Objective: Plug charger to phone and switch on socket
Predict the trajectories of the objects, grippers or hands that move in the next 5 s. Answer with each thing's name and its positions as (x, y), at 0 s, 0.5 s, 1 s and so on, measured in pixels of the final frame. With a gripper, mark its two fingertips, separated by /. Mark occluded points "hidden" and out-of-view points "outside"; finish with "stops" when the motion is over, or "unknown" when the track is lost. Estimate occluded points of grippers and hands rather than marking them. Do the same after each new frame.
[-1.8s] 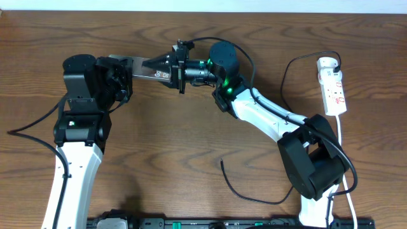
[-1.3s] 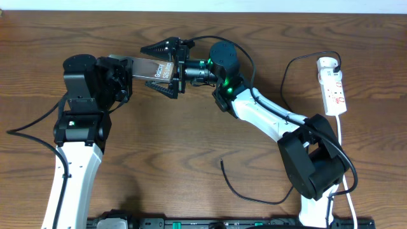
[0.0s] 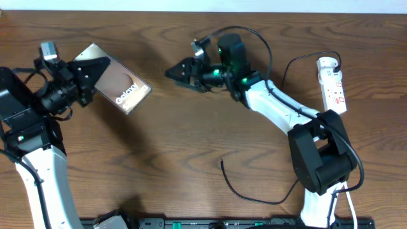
Galaxy smartphone: (113, 78) (116, 86) (123, 98) (126, 101) (126, 98) stops
robot's left gripper: (109, 61)/(109, 61) (115, 67)/(114, 66) (127, 83)/(127, 83) (128, 83)/(128, 82) (126, 81)/(127, 81) stops
robot's right gripper: (167, 74)/(176, 81) (216, 93)/(240, 93) (209, 132)/(237, 124) (218, 157)/(244, 152) (213, 167)/(238, 162) (215, 171)/(234, 167) (222, 171)/(228, 170) (225, 171)/(225, 171) (224, 172)/(224, 172) (224, 175)/(224, 175) (225, 167)/(225, 167)

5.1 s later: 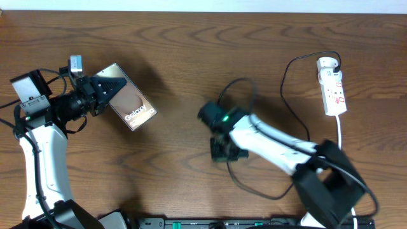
Galaxy smartphone: (124, 97) (124, 97) (125, 97) (133, 97) (142, 95) stops
black charger cable: (292, 127) (286, 123) (282, 121) (276, 120) (266, 120) (263, 119) (261, 119) stops
robot's left gripper: (124, 81)/(124, 81) (124, 81)/(124, 81) (125, 80)/(125, 80) (138, 80)/(138, 80) (146, 78)/(147, 78) stops
robot's right gripper: (226, 157)/(226, 157) (213, 135)/(213, 135) (212, 140)/(212, 140) (192, 134)/(192, 134) (176, 139)/(176, 139) (171, 138)/(171, 138) (168, 137)/(168, 137) (167, 135)/(167, 135) (164, 138)/(164, 138) stops

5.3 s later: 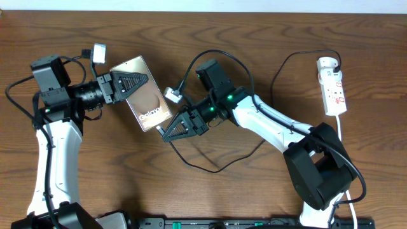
Galaxy smartphone: (142, 94) (141, 93) (141, 93) (141, 93) (141, 93) (143, 94) (145, 93) (145, 89) (143, 83) (130, 73) (112, 64)
black charger cable: (259, 118) (259, 118) (259, 118) (259, 118) (259, 118) (259, 118) (259, 118) (259, 117) (260, 116) (263, 114) (271, 112)
robot's left gripper: (146, 77)/(146, 77) (146, 78)/(146, 78) (146, 78)/(146, 78) (146, 77)/(146, 77) (146, 77)/(146, 77) (149, 78)/(149, 78) (153, 79)/(153, 79) (152, 72)/(153, 72) (151, 69)/(151, 69) (135, 53)/(135, 53) (116, 48)/(117, 48)
robot's right gripper: (164, 139)/(164, 139) (164, 138)/(164, 138) (165, 137)/(165, 137) (166, 135)/(166, 135) (165, 136)/(165, 136) (165, 136)/(165, 136) (164, 136)/(164, 136) (166, 130)/(166, 130) (166, 129)/(166, 129) (174, 118)/(174, 118) (187, 105)/(187, 105)

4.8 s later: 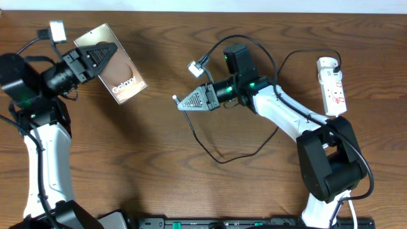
Galaxy smartphone: (111, 64) (112, 66) (114, 68) (114, 68) (114, 68) (114, 68) (123, 72) (128, 76) (128, 74) (129, 72) (134, 72)
black charger cable: (265, 111) (280, 114) (294, 117) (288, 117) (277, 117) (265, 117) (255, 114) (252, 111) stops
robot's left gripper: (116, 47)/(116, 47) (118, 49)/(118, 49) (118, 51)/(118, 51) (119, 51)/(119, 51) (119, 51)/(119, 51) (119, 51)/(119, 51) (131, 53)/(131, 53) (135, 63)/(135, 62) (131, 55)/(131, 55) (131, 55)/(131, 55) (140, 55)/(140, 55)
robot's right gripper: (179, 107)/(179, 107) (222, 117)/(222, 117) (250, 133)/(250, 133) (252, 147)/(252, 147) (227, 132)/(227, 132) (178, 133)/(178, 133) (162, 132)/(162, 132) (157, 125)/(157, 125) stops

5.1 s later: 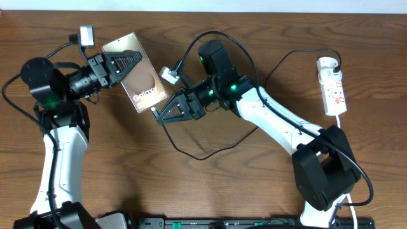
Galaxy smartphone: (135, 73) (135, 72) (135, 71) (136, 72) (137, 72) (137, 71) (137, 70) (126, 73) (114, 77) (118, 97) (130, 129)
black charger cable: (252, 110) (253, 110) (254, 109) (254, 109) (254, 109) (253, 109) (253, 109) (252, 111) (251, 112) (252, 120) (256, 130)
robot's left gripper: (140, 55)/(140, 55) (139, 55)/(139, 55) (141, 55)/(141, 55) (141, 55)/(141, 55) (141, 56)/(141, 56) (143, 54)/(143, 54) (144, 54)/(144, 54) (151, 60)/(151, 60) (121, 59)/(121, 59) (120, 78)/(120, 78) (133, 118)/(133, 117)
robot's right gripper: (158, 121)/(158, 121) (161, 117)/(161, 117) (161, 117)/(161, 117) (161, 118)/(161, 118) (160, 117)/(160, 117) (159, 115)/(159, 115) (159, 114)/(159, 114) (161, 116)/(156, 108) (174, 94)/(173, 89) (199, 101)/(221, 103) (220, 82)/(249, 79)

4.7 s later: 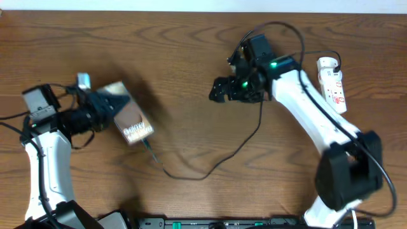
Galaxy smartphone: (125, 113) (133, 140) (136, 147) (136, 149) (135, 150) (135, 151) (135, 151) (135, 152) (136, 152) (140, 149) (143, 148)
black charger cable: (254, 126) (256, 133) (258, 136) (259, 136) (260, 136) (260, 136) (260, 136) (261, 137) (262, 137) (266, 135) (267, 135)
robot's left gripper: (128, 100)/(128, 99) (135, 127)/(135, 127) (136, 136)/(137, 136) (137, 138)/(138, 138) (136, 140)/(136, 140) (135, 141)/(135, 141) (135, 141)/(135, 141) (134, 141)/(135, 141) (133, 143)/(136, 141) (133, 143)/(138, 139) (131, 144)/(141, 135)
robot's right gripper: (211, 96)/(237, 97) (223, 86)/(253, 84) (219, 91)/(249, 88) (219, 91)/(249, 88) (215, 95)/(245, 90) stops

